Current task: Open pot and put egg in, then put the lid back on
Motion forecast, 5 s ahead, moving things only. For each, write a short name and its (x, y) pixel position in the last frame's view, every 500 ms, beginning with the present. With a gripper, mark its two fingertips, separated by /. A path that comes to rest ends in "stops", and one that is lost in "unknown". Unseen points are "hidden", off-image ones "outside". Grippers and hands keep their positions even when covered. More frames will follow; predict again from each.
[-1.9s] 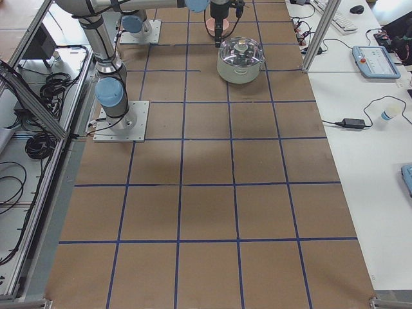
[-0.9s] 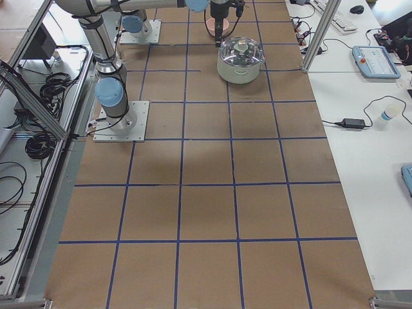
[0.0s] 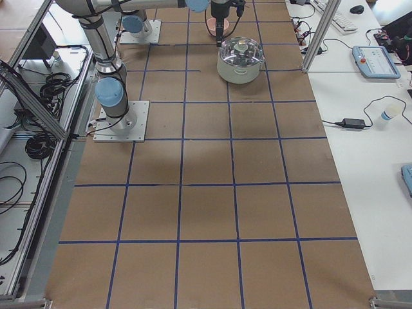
glass pot lid: (241, 51) (241, 51) (241, 51) (241, 51) (241, 51) (241, 51) (240, 47) (237, 40) (231, 40) (221, 47) (218, 50)
robot's left gripper: outside outside (219, 3)/(227, 10) (216, 13)/(226, 18) (212, 19)/(223, 24) (212, 22)/(222, 27) (212, 22)/(222, 27) (213, 23)/(222, 29) (214, 26)/(221, 32) stops
robot's right gripper: (220, 35)/(219, 47) (223, 35)/(222, 47) (234, 34)/(235, 45) (244, 34)/(244, 44) (246, 36)/(246, 47) (244, 40)/(244, 50) (242, 43)/(242, 50) (241, 40)/(241, 46) (233, 29)/(233, 35) (223, 37)/(222, 44) (219, 41)/(219, 48)

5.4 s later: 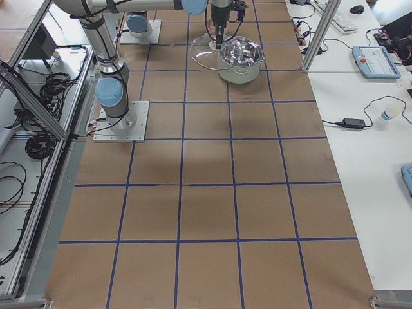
robot's left gripper: (215, 27)/(221, 34) (215, 28)/(221, 34) (216, 31)/(220, 34) (217, 30)/(220, 34) (218, 28)/(221, 31) (222, 20)/(225, 23) (229, 17)/(234, 20) (234, 27)/(239, 29) (239, 38)/(243, 41) (240, 44)/(244, 47) (238, 46)/(242, 50)

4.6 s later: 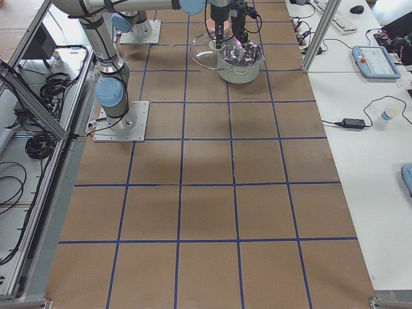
glass pot lid: (217, 52) (217, 52) (217, 52) (217, 52) (220, 52) (231, 49) (240, 46) (240, 48) stops
robot's left gripper: (240, 44)/(244, 48) (238, 47)/(242, 51) (238, 46)/(242, 50) (240, 36)/(247, 42) (238, 19)/(245, 26) outside outside outside stops
robot's right gripper: (218, 41)/(219, 48) (219, 41)/(219, 48) (219, 41)/(219, 48) (219, 42)/(219, 49) (220, 43)/(220, 49) (234, 39)/(234, 46) (245, 37)/(246, 43) (244, 40)/(244, 46) (241, 42)/(241, 48) stops

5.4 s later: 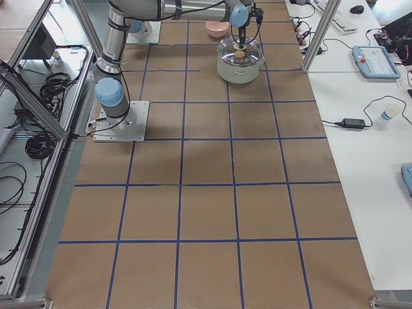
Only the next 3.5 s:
robot's right gripper: (241, 43)/(241, 48) (242, 42)/(242, 48) (242, 43)/(243, 49) (241, 44)/(242, 50) (242, 44)/(243, 50) (244, 30)/(245, 41) (230, 26)/(230, 38) (219, 34)/(218, 45)

